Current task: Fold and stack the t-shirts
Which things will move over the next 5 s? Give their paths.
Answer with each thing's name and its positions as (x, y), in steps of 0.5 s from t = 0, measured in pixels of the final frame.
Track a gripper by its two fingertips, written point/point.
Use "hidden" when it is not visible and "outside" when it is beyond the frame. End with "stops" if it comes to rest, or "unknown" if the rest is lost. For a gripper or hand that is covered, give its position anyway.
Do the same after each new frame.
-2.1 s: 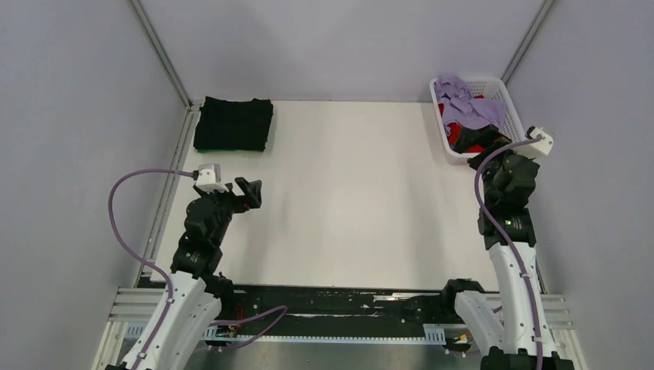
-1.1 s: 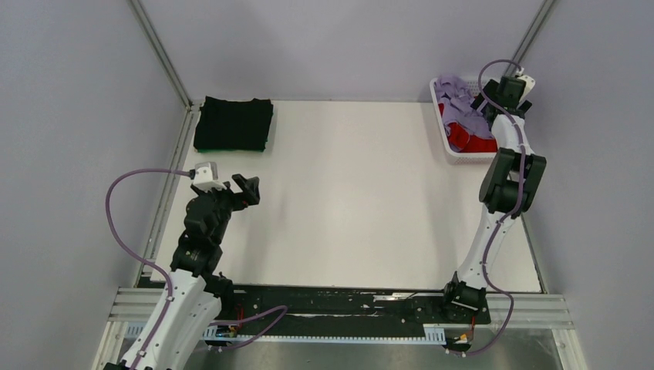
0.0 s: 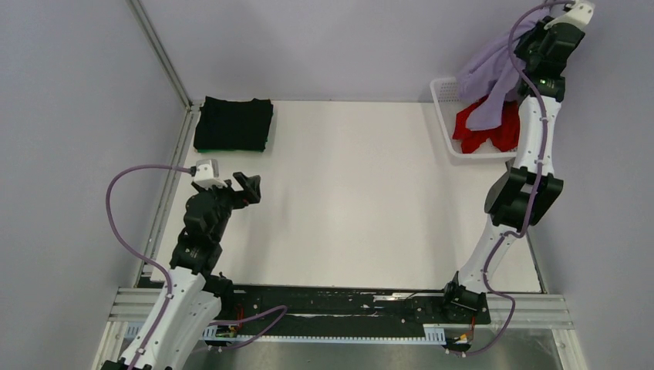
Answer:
purple t-shirt: (495, 69) (478, 62) (392, 107) (325, 177) (359, 194) (359, 194) (359, 194) (360, 192) (365, 188) (372, 185) (375, 184)
red t-shirt: (487, 125) (493, 116) (494, 111) stops
robot's left gripper: (231, 180)/(257, 175) (228, 180)/(255, 176) (230, 186)/(256, 180) (227, 194)/(252, 185) (234, 199)/(259, 188) (242, 197)/(266, 187) (240, 195)/(264, 185) (240, 196)/(264, 186) (251, 199)/(274, 191) (279, 201)/(301, 195) (311, 195)/(329, 193)
robot's right gripper: (529, 35)/(531, 36) (518, 7)/(519, 7) (380, 74)/(381, 74) (365, 130)/(369, 131) (390, 160)/(416, 175) (323, 237)/(352, 233) (325, 254)/(352, 252) (346, 251)/(348, 251) (380, 207)/(381, 207) (456, 195)/(456, 196) (451, 199)/(452, 200)

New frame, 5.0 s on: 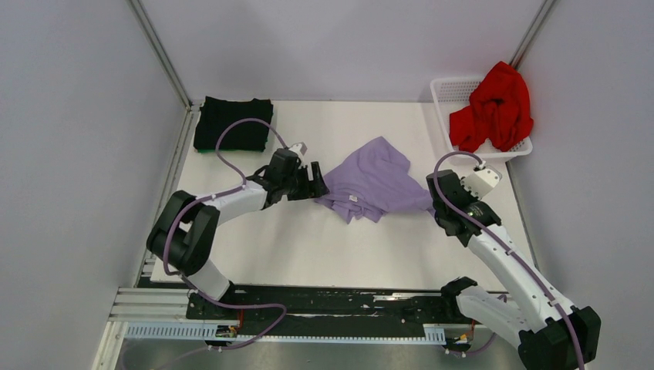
purple t-shirt: (375, 184) (375, 184) (373, 182) (353, 167) (341, 172) (331, 184) (316, 196) (316, 196) (316, 192) (317, 188) (320, 185)
robot's left gripper: (309, 194)/(329, 192) (315, 197)/(324, 196) (320, 185)/(320, 185) (291, 132)/(291, 132) (223, 113)/(223, 113) (256, 113)/(256, 113) (287, 127)/(312, 127) (289, 139)/(317, 140) (288, 227)/(312, 225) (276, 224)/(300, 216) (266, 217)/(290, 206)
robot's right gripper: (452, 199)/(453, 200) (449, 197)/(450, 198) (449, 197)/(450, 198) (468, 148)/(469, 149) (495, 125)/(496, 125) (451, 134)/(452, 134) (439, 193)/(462, 215) (386, 187)/(411, 194) (344, 198)/(369, 187) (364, 183)/(391, 175) (415, 174)/(441, 183)

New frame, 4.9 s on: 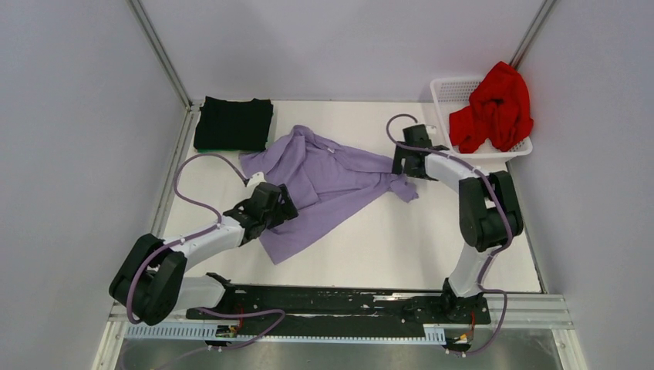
robot's left gripper: (270, 219)/(294, 209) (259, 210)/(283, 198) (256, 185)/(280, 174) (232, 224)/(255, 207) (233, 241)/(249, 227) (237, 226)/(245, 217) (244, 220)/(244, 220) (237, 217)/(237, 217) (236, 217)/(236, 217) (235, 217)/(235, 217) (232, 199)/(232, 199)
robot's right gripper: (401, 172)/(428, 176) (426, 189)/(452, 204) (447, 174)/(471, 196) (427, 170)/(449, 188) (423, 172)/(445, 189) (423, 172)/(445, 189) (423, 177)/(446, 194) (426, 201)/(447, 215) (423, 202)/(439, 212) (428, 203)/(434, 207) (429, 183)/(430, 184)

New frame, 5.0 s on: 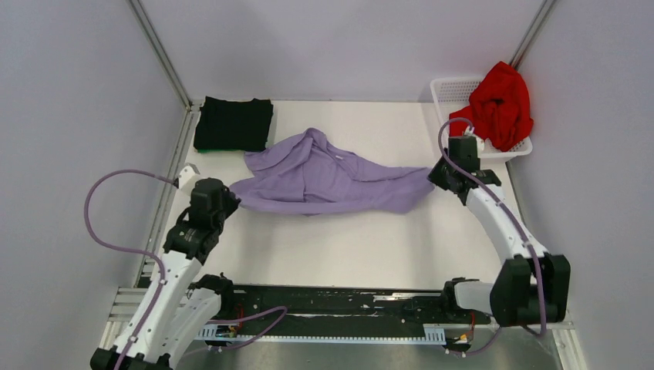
purple t-shirt: (327, 179) (325, 158) (334, 195) (345, 221) (347, 231) stops
robot's left gripper: (231, 193)/(231, 193) (175, 127)/(175, 127) (78, 139)/(78, 139) (119, 132)/(119, 132) (230, 154)/(231, 154) (226, 151)/(248, 134) (252, 188)/(273, 174) (254, 199)/(275, 185) (250, 200)/(272, 187) (247, 194)/(269, 181) (250, 186)/(272, 173)
robot's right gripper: (431, 176)/(432, 177) (476, 96)/(476, 96) (571, 105)/(572, 104) (571, 89)/(573, 89) (444, 107)/(445, 108) (410, 116)/(437, 127) (388, 154)/(409, 169) (380, 151)/(401, 164) (368, 134)/(387, 147) (351, 109)/(370, 119) (363, 127)/(387, 135)

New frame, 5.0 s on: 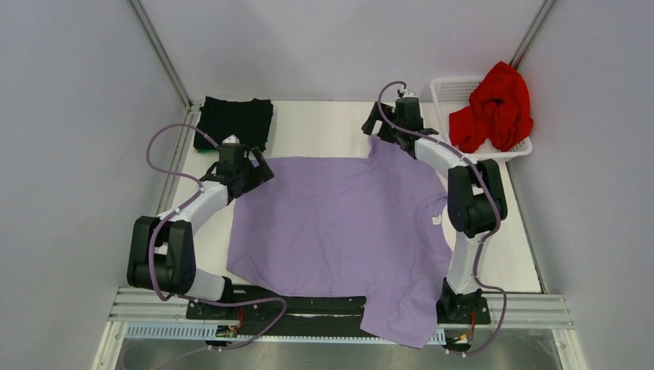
purple t-shirt: (346, 232) (346, 232) (346, 231) (346, 230) (344, 215) stops
robot's left gripper: (250, 186)/(272, 173) (249, 189)/(272, 176) (254, 186)/(278, 175) (265, 193)/(289, 185) (263, 173)/(286, 164) (264, 179)/(289, 171) (259, 231)/(286, 224) (245, 258)/(272, 247) (236, 256)/(258, 246) (236, 263)/(254, 255) (242, 270)/(257, 263)
robot's right gripper: (363, 128)/(387, 135) (342, 137)/(365, 141) (355, 144)/(381, 148) (383, 180)/(410, 186) (388, 159)/(413, 168) (393, 164)/(418, 174) (390, 184)/(415, 195) (392, 182)/(416, 194) stops

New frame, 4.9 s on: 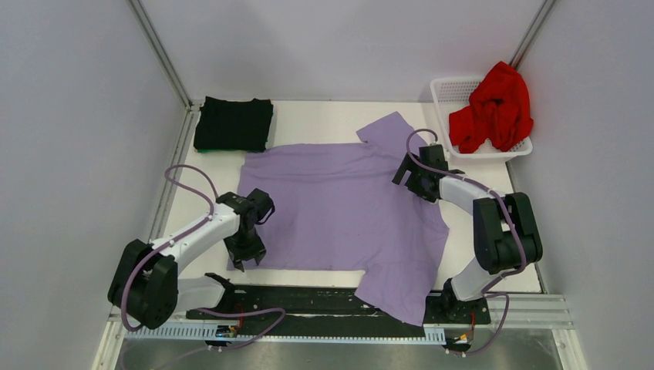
purple t-shirt: (344, 212) (344, 212) (344, 212) (344, 203) (345, 196) stops
robot's left gripper: (242, 270)/(256, 264) (246, 223)/(273, 209) (261, 191)/(285, 181) (261, 169)/(283, 157) (259, 168)/(282, 158) (225, 226)/(247, 210) (224, 238)/(237, 224) (231, 224)/(234, 220) stops
robot's right gripper: (396, 181)/(420, 194) (396, 181)/(420, 194) (392, 178)/(416, 191) (396, 159)/(418, 173) (406, 154)/(429, 170) (418, 173)/(440, 191) (416, 173)/(439, 190) (416, 173)/(439, 190) (404, 182)/(429, 196) (378, 268)/(402, 270) (380, 284)/(397, 286)

